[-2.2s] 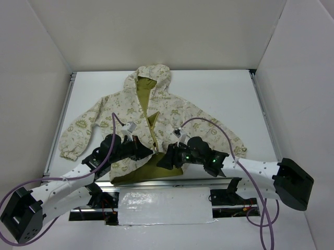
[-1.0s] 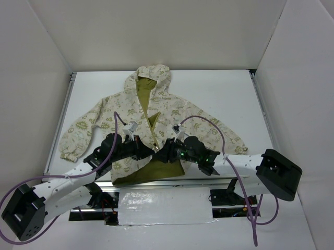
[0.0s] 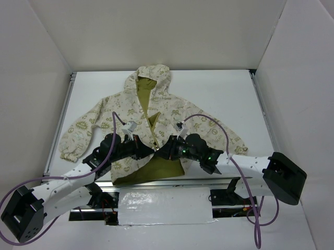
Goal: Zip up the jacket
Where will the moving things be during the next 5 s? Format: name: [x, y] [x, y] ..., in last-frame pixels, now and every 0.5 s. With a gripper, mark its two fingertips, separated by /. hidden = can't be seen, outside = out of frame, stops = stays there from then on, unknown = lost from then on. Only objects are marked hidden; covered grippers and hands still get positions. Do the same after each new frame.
robot's right gripper: [155, 152]/[157, 152] [157, 152]/[157, 152] [157, 152]/[157, 152] [157, 148]/[157, 148] [155, 144]/[155, 144] [154, 144]/[154, 144] [152, 141]/[152, 141] [161, 153]/[161, 153] [159, 149]/[159, 149] [154, 142]/[154, 142] [153, 148]/[153, 148]

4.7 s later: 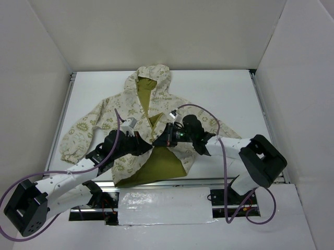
robot's left gripper: [152, 146]/[152, 146] [150, 147]/[150, 147] [155, 148]/[155, 148] [159, 154]/[159, 154] [156, 154]/[156, 154] [150, 155]/[150, 155] [157, 160]/[157, 160] [155, 165]/[155, 165] [154, 170]/[154, 170] stops
robot's right gripper: [153, 144]/[153, 144] [154, 149]/[154, 149] [156, 144]/[156, 144] [159, 146]/[159, 146] [155, 145]/[155, 145] [156, 149]/[156, 149] [160, 152]/[160, 152] [154, 145]/[154, 145] [154, 144]/[160, 141] [157, 156]/[162, 153] [156, 162]/[156, 162]

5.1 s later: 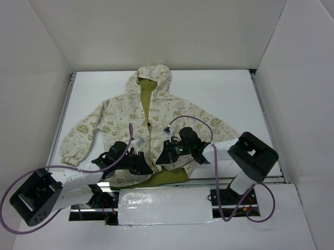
robot's left gripper: [151, 171]/[153, 171] [151, 170]/[152, 170] [153, 168]/[156, 169] [156, 166]/[157, 166] [152, 157]/[158, 156] [144, 152]/[151, 152] [141, 159]/[147, 158] [146, 171]/[151, 171] [147, 170]/[152, 170] [146, 171]/[153, 170] [148, 175]/[153, 174]
robot's right gripper: [156, 163]/[156, 163] [156, 165]/[156, 165] [160, 162]/[160, 162] [161, 166]/[161, 166] [165, 167]/[165, 167] [157, 167]/[161, 167] [156, 164]/[160, 164] [155, 170]/[161, 169] [154, 172]/[154, 172] stops

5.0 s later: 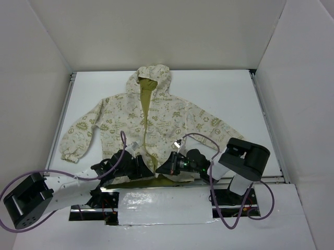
robot's left gripper: [148, 175]/[153, 174] [153, 173]/[153, 173] [149, 171]/[153, 170] [150, 171]/[153, 170] [152, 171]/[153, 171] [149, 171]/[149, 171] [149, 170]/[149, 170] [151, 168]/[151, 168] stops

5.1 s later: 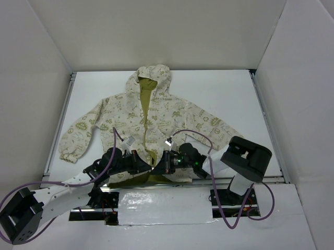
cream patterned hooded jacket: [151, 129] [151, 129] [151, 129] [151, 129] [151, 129] [151, 129] [152, 129] [153, 129] [158, 129] [165, 128] [165, 127]
robot's left gripper: [151, 167]/[151, 167] [149, 169]/[151, 169] [150, 171]/[151, 170] [151, 170]/[151, 170] [150, 171]/[150, 171] [149, 167]/[149, 167] [150, 172]/[150, 172] [149, 173]/[149, 173] [150, 177]/[150, 177] [151, 176]/[151, 176] [144, 170]/[153, 172]
robot's right gripper: [151, 172]/[151, 172] [151, 171]/[151, 171] [152, 171]/[152, 171] [151, 170]/[151, 170] [150, 167]/[150, 167] [149, 159]/[149, 159] [152, 148]/[152, 148] [147, 125]/[147, 125] [158, 92]/[158, 92] [167, 64]/[167, 64] [167, 58]/[170, 62]

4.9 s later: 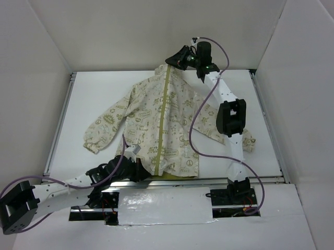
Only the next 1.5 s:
robot's left gripper: [150, 174]/[151, 174] [125, 146]/[141, 141] [74, 126]/[90, 114] [55, 145]/[73, 132]
robot's right gripper: [166, 61]/[167, 62] [174, 58]/[185, 65] [215, 109]/[231, 111] [249, 140]/[268, 144]

